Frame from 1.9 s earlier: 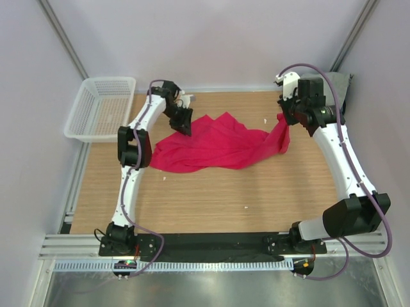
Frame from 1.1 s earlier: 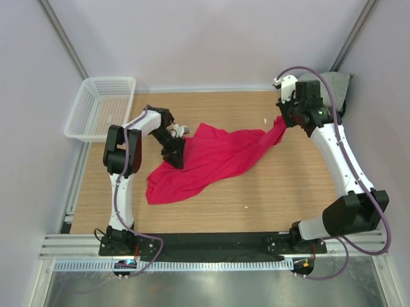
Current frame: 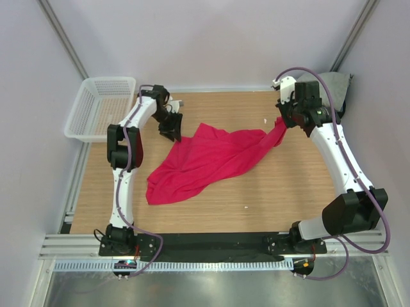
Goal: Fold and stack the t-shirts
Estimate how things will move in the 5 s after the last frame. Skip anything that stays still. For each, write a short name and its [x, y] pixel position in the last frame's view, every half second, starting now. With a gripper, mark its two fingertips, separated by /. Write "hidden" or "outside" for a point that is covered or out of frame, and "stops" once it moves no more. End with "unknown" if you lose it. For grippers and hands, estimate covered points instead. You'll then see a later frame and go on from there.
red t-shirt: [211, 160] [211, 160] [211, 160] [211, 160] [211, 160] [211, 160] [211, 160] [211, 160] [211, 160] [212, 154] [229, 125]
robot's left gripper: [175, 141]/[181, 141] [177, 144]/[182, 144] [182, 146]/[187, 146] [181, 148]/[186, 148] [178, 147]/[184, 147] [177, 141]/[182, 142] [177, 143]/[182, 144] [177, 147]/[182, 147] [180, 147]/[180, 147] [177, 125]/[177, 125] [158, 92]/[158, 92]
robot's right gripper: [286, 119]/[286, 119] [286, 118]/[286, 118] [287, 118]/[287, 118] [287, 119]/[287, 119] [287, 120]/[287, 120] [287, 122]/[287, 122] [287, 121]/[287, 121] [287, 121]/[287, 121] [287, 121]/[287, 121] [292, 113]/[292, 113] [322, 70]/[322, 70]

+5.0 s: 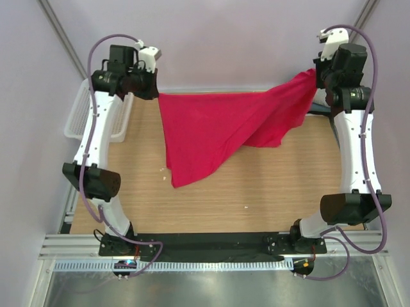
red t-shirt: [228, 125] [235, 129] [239, 137] [231, 138] [228, 77] [221, 115] [220, 145] [219, 158] stops
robot's left gripper: [159, 95]/[159, 95] [138, 83]/[138, 83] [130, 90]/[130, 90] [150, 78]/[150, 78] [141, 57]/[141, 57] [151, 124]/[151, 124] [154, 159]/[154, 159] [154, 160]/[154, 160] [153, 166]/[153, 166] [154, 182]/[154, 182] [145, 170]/[150, 178]
robot's right gripper: [321, 72]/[321, 72] [327, 72]/[327, 72] [346, 76]/[346, 76] [301, 56]/[301, 56] [307, 41]/[307, 41] [292, 111]/[292, 111] [283, 161]/[283, 161] [282, 171]/[282, 171] [283, 167]/[283, 167] [278, 151]/[278, 151] [275, 152]/[277, 150]

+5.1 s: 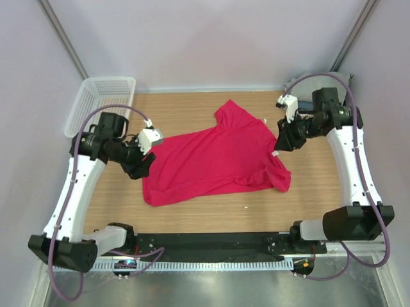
robot's left gripper: [142, 164]/[149, 175] [131, 159]/[144, 164] [126, 143]/[137, 141] [128, 146]/[139, 143] [129, 149]/[140, 147] [130, 154]/[141, 152] [134, 149]/[144, 146] [135, 150]/[144, 150] [143, 143]/[152, 144] [135, 141]/[145, 143] [138, 146]/[146, 148]
robot's right gripper: [275, 148]/[278, 145] [264, 112]/[273, 109] [245, 101]/[254, 99] [232, 105]/[241, 105] [228, 104]/[233, 103] [229, 104]/[229, 104] [236, 104]/[236, 104] [237, 105]/[237, 105] [239, 105]/[239, 105] [243, 105]/[243, 105] [244, 106]/[244, 106]

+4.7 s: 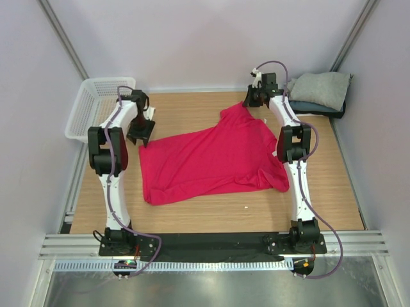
red t-shirt: [218, 160] [218, 159] [220, 149] [229, 127] [241, 115] [254, 150] [237, 185] [220, 194] [218, 171] [215, 152] [211, 148]
robot's left gripper: [137, 144]/[146, 147] [141, 145]/[144, 146] [144, 142]/[144, 142] [153, 106]/[153, 106] [137, 88]/[137, 88] [95, 97]/[95, 97] [118, 103]/[118, 103] [156, 136]/[157, 136] [156, 120]/[156, 120] [148, 104]/[148, 104] [148, 108]/[148, 108]
robot's right gripper: [243, 106]/[243, 106] [244, 106]/[244, 106] [249, 103]/[249, 103] [286, 64]/[286, 64] [326, 60]/[326, 60] [406, 105]/[406, 105] [358, 75]/[358, 75] [288, 126]/[288, 126] [270, 98]/[270, 98] [264, 93]/[264, 93] [267, 91]/[267, 91]

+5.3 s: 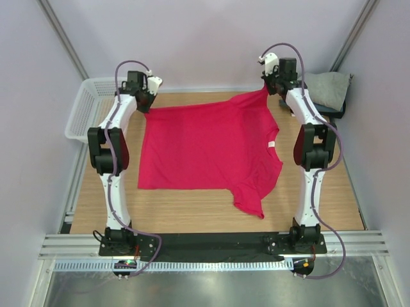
red t-shirt: [211, 148] [211, 152] [213, 159] stops
robot's left gripper: [147, 110]/[147, 110] [143, 110]/[143, 110] [145, 121]/[145, 121] [146, 128]/[146, 128] [146, 136]/[147, 137] [142, 140]/[152, 143] [150, 141]/[158, 143] [150, 146]/[158, 147] stops
robot's right gripper: [267, 87]/[267, 87] [266, 100]/[266, 100] [270, 117]/[270, 117] [269, 129]/[269, 129] [268, 143]/[268, 143] [265, 138]/[270, 135] [255, 136]/[259, 134] [242, 134]/[247, 131] [240, 141]/[245, 138] stops

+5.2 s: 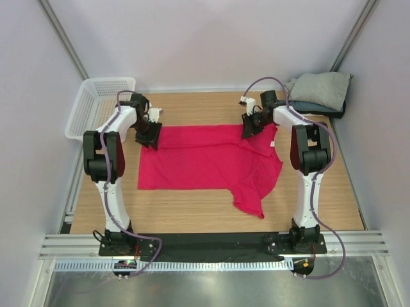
red t-shirt: [213, 161] [213, 161] [213, 161] [213, 161] [213, 161] [213, 161] [213, 161] [214, 156] [216, 150] [218, 145] [218, 145]
robot's left gripper: [150, 148]/[157, 149] [150, 148]/[157, 149] [150, 147]/[158, 148] [151, 147]/[158, 148] [151, 147]/[158, 148] [152, 146]/[159, 147] [153, 137]/[160, 138] [153, 137]/[161, 138] [158, 125]/[166, 127] [150, 104]/[164, 109] [159, 159]/[170, 162]
robot's right gripper: [242, 138]/[243, 137] [239, 145]/[240, 144] [234, 148]/[236, 147] [243, 139]/[245, 139] [247, 155]/[248, 155] [247, 163]/[249, 162] [253, 144]/[256, 143] [257, 137]/[261, 136] [258, 129]/[262, 128] [272, 131]/[279, 126] [272, 161]/[278, 157]

